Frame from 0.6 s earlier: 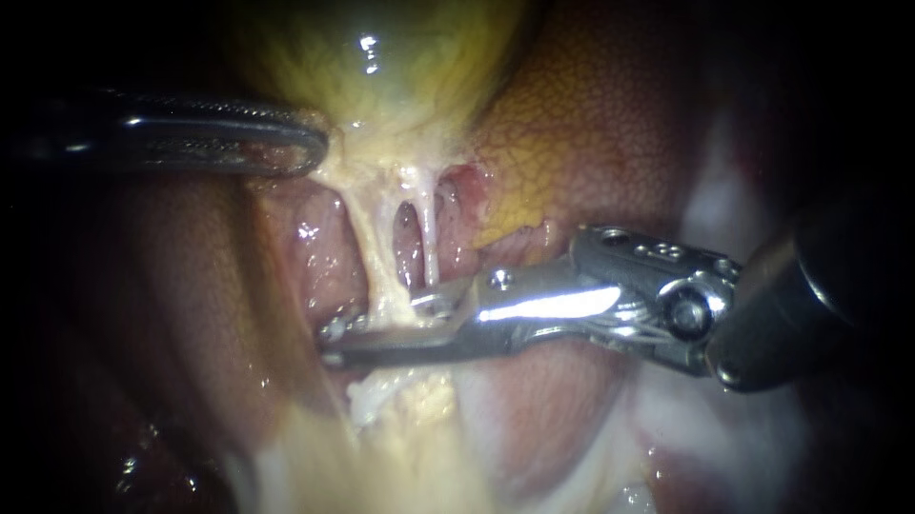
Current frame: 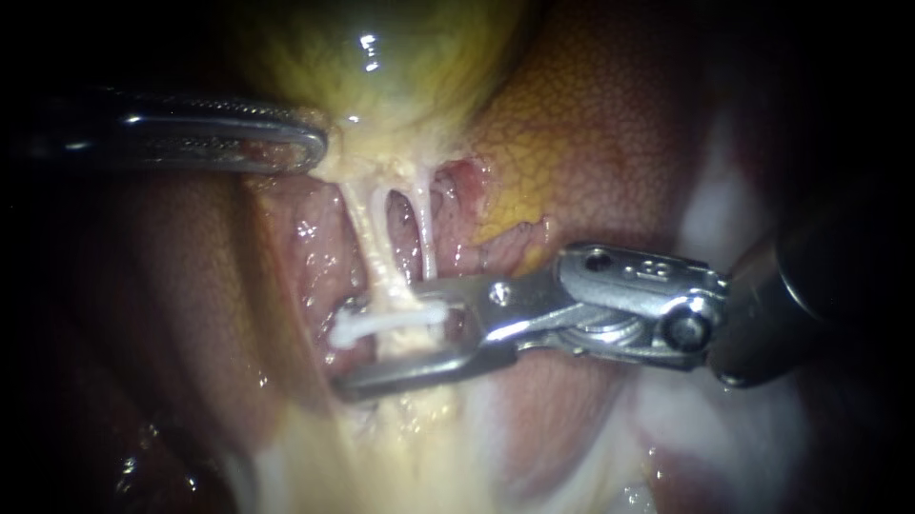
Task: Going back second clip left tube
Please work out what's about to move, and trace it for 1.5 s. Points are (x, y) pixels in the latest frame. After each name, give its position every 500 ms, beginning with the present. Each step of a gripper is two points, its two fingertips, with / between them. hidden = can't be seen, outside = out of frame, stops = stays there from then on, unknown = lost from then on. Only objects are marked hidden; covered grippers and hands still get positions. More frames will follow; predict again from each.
cream-colored cystic duct: (383, 268) (376, 277) (375, 277) (401, 290)
left gripper: (323, 136)/(320, 153) (322, 136)/(319, 153) (322, 136)/(319, 153) (379, 156)/(375, 173)
right gripper: (340, 308)/(336, 385) (423, 267)/(416, 370) (553, 248)/(560, 360) (558, 250)/(564, 361)

